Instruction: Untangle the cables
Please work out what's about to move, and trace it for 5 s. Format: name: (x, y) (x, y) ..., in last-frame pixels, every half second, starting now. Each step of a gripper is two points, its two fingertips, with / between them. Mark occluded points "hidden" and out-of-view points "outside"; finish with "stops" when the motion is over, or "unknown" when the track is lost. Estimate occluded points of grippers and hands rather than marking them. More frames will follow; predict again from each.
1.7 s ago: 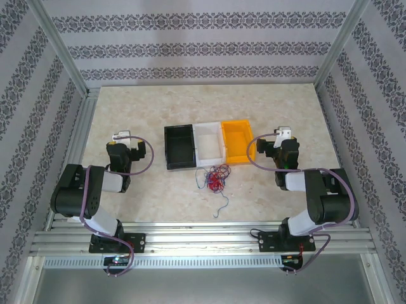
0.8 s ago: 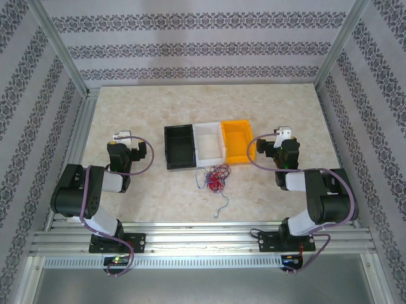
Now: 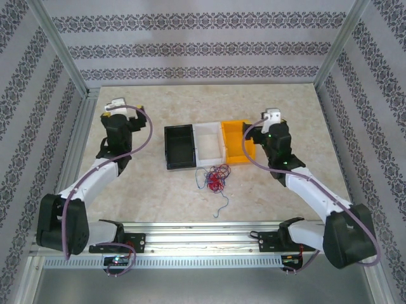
blue cable: (219, 191) (219, 192) (218, 192) (217, 192) (212, 189) (212, 188) (217, 186) (232, 169) (243, 162) (253, 159) (263, 157)
blue cable: (207, 179) (206, 179) (206, 179) (205, 178) (202, 177) (202, 177) (201, 176) (199, 175) stops
red cable bundle: (216, 181) (216, 181) (216, 181) (215, 180) (211, 177) (210, 177) (209, 176) (208, 175) stops
red cable: (218, 177) (218, 177) (218, 177) (217, 177) (214, 174) (212, 174) (211, 173) (212, 172) (210, 172) stops
black cable: (220, 173) (220, 173) (221, 173) (220, 172) (217, 170) (216, 170) (215, 169) (215, 167) (214, 166) (212, 165) (209, 164)
black cable: (218, 175) (218, 175) (219, 175) (218, 174) (215, 171) (214, 171) (213, 170) (213, 168) (212, 168) (210, 167) (208, 166)
robot's left gripper: (112, 112)/(137, 108) (180, 148)/(201, 152) (208, 169)/(222, 181) (207, 177)/(213, 181) (204, 175)/(207, 176) (204, 174)/(207, 175) (202, 174)/(206, 175) (197, 173)/(204, 176) (198, 174)/(202, 175) stops
robot's right gripper: (248, 122)/(272, 120) (222, 163)/(239, 158) (239, 163)/(255, 164) (226, 182)/(238, 181) (217, 196)/(227, 192) (213, 192)/(222, 188) (222, 188)/(222, 188) (256, 166)/(256, 166) (281, 145)/(282, 145) (306, 137)/(306, 137) (319, 140)/(319, 140)

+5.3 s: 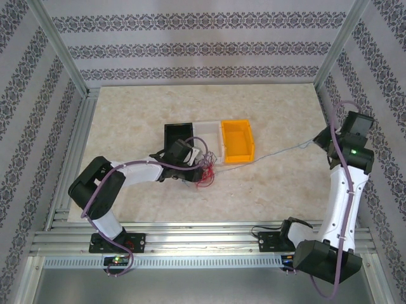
blue cable: (270, 155) (312, 130) (279, 114) (243, 108) (247, 111) (249, 118) (243, 131) (240, 141) stops
black cable: (207, 166) (203, 170) stops
robot's left gripper: (196, 174)/(201, 175) (191, 177)/(196, 178) (192, 177)/(193, 177) (192, 177)/(193, 177) (192, 176)/(193, 177) (192, 176)/(193, 177) (192, 176)/(193, 177) (192, 176)/(193, 177) (192, 176)/(193, 177) (191, 175)/(197, 177) (179, 165)/(195, 170)
robot's right gripper: (327, 138)/(327, 138) (336, 123)/(336, 123) (316, 78)/(316, 79) (271, 84)/(272, 84) (276, 77)/(276, 77) (276, 85)/(277, 85) (253, 107)/(253, 107) (247, 128)/(247, 128) (240, 136)/(245, 136) (240, 123)/(252, 123) (212, 165)/(224, 160)

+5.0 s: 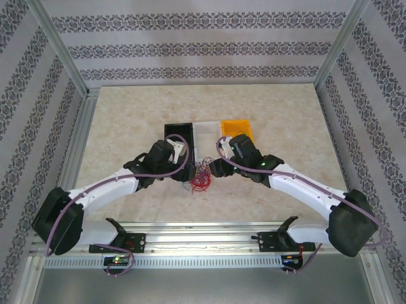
blue cable: (193, 177) (193, 177) (195, 175) (199, 175) (201, 171) (203, 165) (203, 159) (198, 149) (200, 149) hidden (166, 136)
red cable bundle: (200, 181) (199, 181) (202, 179) (208, 179) (215, 178) (222, 176) (231, 175) (243, 172) (260, 172) (274, 179) (269, 177)
red cable: (202, 176) (201, 177) (203, 176) (209, 176) (216, 174) (224, 173) (232, 172) (245, 170) (262, 170) (275, 177) (271, 175)
black cable: (205, 167) (203, 169) (206, 168) (210, 168) (218, 167) (226, 166) (236, 165) (251, 166) (269, 168) (284, 172) (280, 169)
black cable: (202, 170) (201, 171) (202, 170) (206, 169) (212, 167) (218, 164) (224, 160) (231, 157) (249, 159) (297, 163) (300, 161)
robot's left gripper: (179, 165)/(194, 170) (169, 176)/(184, 179) (169, 177)/(185, 180) (180, 176)/(192, 178) (192, 175)/(201, 179) (194, 176)/(194, 176) (175, 152)/(175, 152) (158, 133)/(158, 133) (155, 137)/(155, 137) (135, 138)/(135, 138) (152, 104)/(153, 104)
robot's right gripper: (211, 166)/(223, 160) (201, 176)/(213, 171) (208, 173)/(208, 173) (211, 174)/(212, 174) (215, 175)/(215, 175) (219, 173)/(220, 173) (236, 173)/(237, 173) (250, 172)/(251, 172) (268, 172)/(269, 172) (286, 178)/(286, 178) (279, 175)/(280, 176)

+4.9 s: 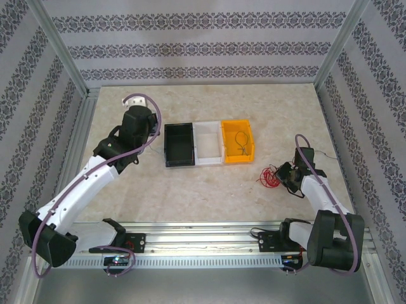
blue cable: (154, 141) (211, 117) (235, 134) (236, 141) stops
red cable bundle: (270, 177) (268, 174) (268, 174) (266, 174) (262, 172) (243, 179) (236, 182) (234, 181) (238, 177) (242, 178) (247, 178)
red cable: (271, 176) (271, 172) (270, 172) (268, 172) (265, 170) (246, 174) (239, 177) (237, 177) (241, 174) (247, 175) (252, 176)
black cable: (280, 170) (280, 165) (280, 165) (278, 164) (274, 161) (253, 164) (245, 166) (243, 165) (248, 163) (253, 167) (259, 171)
black cable: (301, 161) (299, 160) (299, 160) (297, 160) (294, 159) (261, 171) (251, 179) (250, 178) (253, 177) (256, 178) (259, 179)
robot's left gripper: (147, 115)/(147, 115) (195, 95)/(195, 95) (231, 119)/(232, 119) (235, 128)/(239, 129) (224, 120)/(242, 126) (220, 159)/(232, 168) (225, 164)/(232, 172) (227, 165)/(232, 170) (233, 161)/(234, 161) (226, 139)/(227, 139) (231, 159)/(237, 164)
robot's right gripper: (280, 176)/(280, 177) (279, 171)/(280, 171) (278, 171)/(279, 171) (276, 170)/(276, 170) (272, 168)/(273, 168) (252, 170)/(253, 170) (243, 174)/(244, 174) (239, 174)/(240, 174) (245, 168)/(246, 169) (256, 178)/(263, 184) (260, 168)/(267, 173)

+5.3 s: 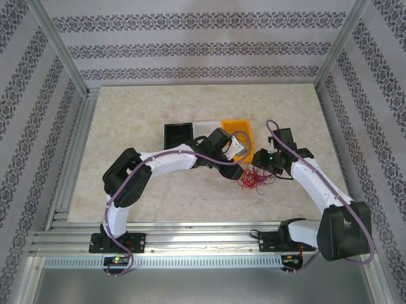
red cable bundle: (249, 179) (247, 179) (244, 179) (225, 177) (200, 174) (200, 174) (200, 174) (200, 173) (199, 172) (186, 171) (171, 169)
red cable: (256, 177) (255, 175) (254, 174) (246, 172) (230, 168) (220, 167) (221, 167) (222, 167) (223, 167) (206, 168) (184, 169)
black cable: (262, 173) (262, 172) (263, 172) (255, 171) (239, 172) (229, 174) (230, 176) (231, 177) (232, 177) (254, 174) (280, 169)
black cable: (261, 179) (262, 179) (262, 179) (253, 181) (236, 183) (227, 184) (228, 185) (229, 186) (231, 186) (215, 185) (196, 184)
robot's left gripper: (235, 167)/(241, 174) (237, 169)/(243, 175) (241, 174)/(241, 174) (211, 176)/(212, 176) (188, 171)/(188, 172) (189, 171)/(189, 171) (190, 170)/(191, 170) (191, 171)/(191, 171) (190, 170)/(190, 170) (175, 165)/(175, 165) (149, 167)/(149, 167)
robot's right gripper: (255, 162)/(262, 165) (251, 167)/(256, 169) (253, 164)/(253, 164) (264, 160)/(265, 160) (267, 162)/(268, 162) (259, 163)/(266, 166) (239, 173)/(246, 174) (238, 168)/(245, 169) (244, 167)/(244, 167) (283, 159)/(284, 159) (296, 151)/(297, 151)

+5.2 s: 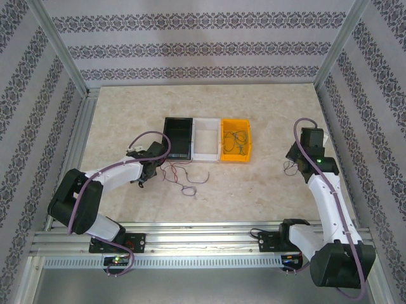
red cable bundle: (165, 168) (165, 167) (164, 167) (164, 167) (163, 167) (163, 167) (161, 167) (164, 166) (180, 169) (197, 172) (207, 174)
red cable: (176, 170) (175, 169) (175, 169) (174, 169) (174, 169) (173, 170) (188, 170) (209, 172) (211, 174) (213, 175) (214, 176)
black cable: (291, 167) (257, 154) (224, 140) hidden (209, 134) stops
black cable: (188, 184) (187, 184) (186, 184) (185, 184) (185, 184) (184, 183) (194, 162) (216, 160) (216, 161) stops
robot's left gripper: (138, 171)/(138, 171) (144, 169)/(145, 169) (147, 166)/(148, 166) (148, 166)/(148, 166) (148, 169)/(148, 169) (148, 169)/(149, 169) (148, 170)/(148, 169) (153, 167)/(153, 167) (180, 172)/(192, 175) (200, 168)/(212, 176) (205, 169)/(211, 173)
robot's right gripper: (301, 152)/(301, 152) (276, 125)/(276, 125) (222, 115)/(223, 115) (202, 133)/(213, 130) (179, 191)/(187, 181) (184, 192)/(188, 187) (209, 163)/(209, 163) (233, 145)/(233, 145) (229, 146)/(230, 146) (232, 144)/(233, 143) (238, 139)/(239, 139)

